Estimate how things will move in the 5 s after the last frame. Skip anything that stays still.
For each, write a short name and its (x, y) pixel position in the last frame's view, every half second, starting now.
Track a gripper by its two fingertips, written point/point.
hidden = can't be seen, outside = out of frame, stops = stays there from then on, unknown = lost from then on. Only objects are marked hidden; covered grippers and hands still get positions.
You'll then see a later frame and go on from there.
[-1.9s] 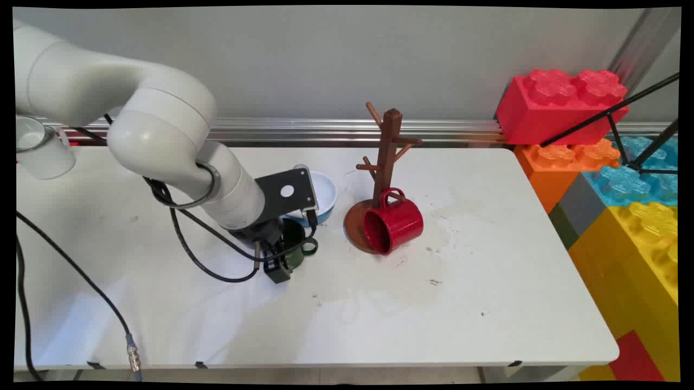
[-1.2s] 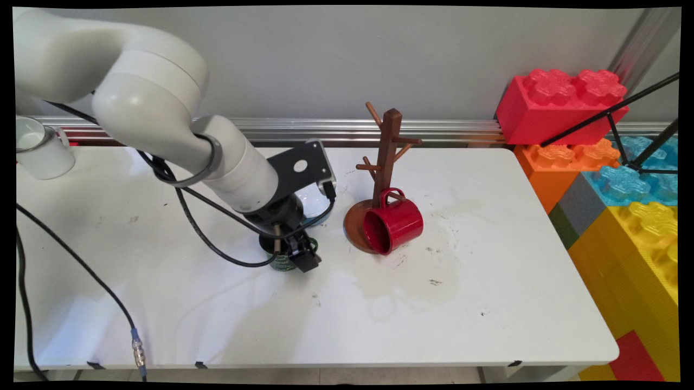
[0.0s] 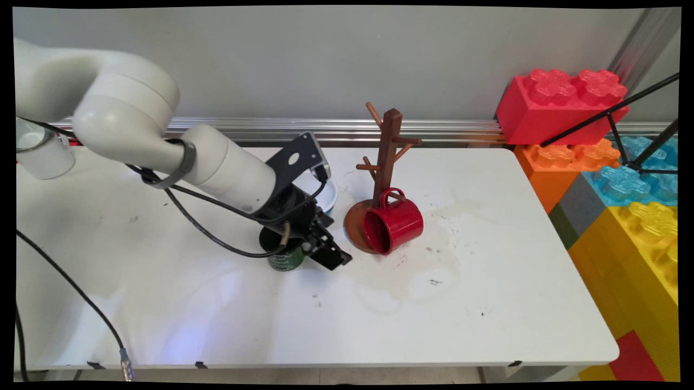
red mug: (394, 224) (394, 224) (394, 224) (394, 224) (394, 224) (394, 224) (394, 225) (395, 225) (395, 225) (399, 227) (407, 232)
black gripper: (349, 261)/(339, 218) (371, 260)/(361, 219) (385, 258)/(373, 216) (397, 255)/(385, 214) (408, 251)/(396, 211) (417, 251)/(404, 210) (417, 246)/(407, 212) (413, 242)/(405, 215) (409, 242)/(402, 215) (411, 243)/(405, 216) (419, 250)/(411, 222)

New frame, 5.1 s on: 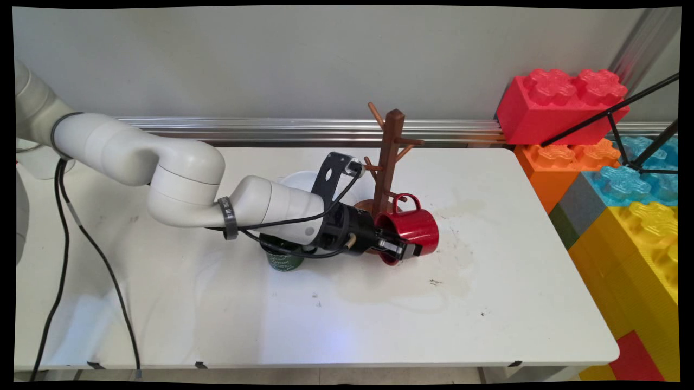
red mug: (409, 234) (416, 246) (415, 252) (409, 251) (397, 243) (385, 235) (381, 238) (377, 252) (361, 265) (351, 276) (351, 280)
black gripper: (421, 251)/(413, 223) (429, 261)/(423, 233) (428, 267)/(423, 239) (419, 268)/(415, 238) (405, 262)/(402, 232) (390, 257)/(389, 226) (383, 264)/(383, 231) (376, 281)/(377, 247) (358, 299)/(361, 262) (348, 310)/(351, 272) (346, 312)/(350, 274)

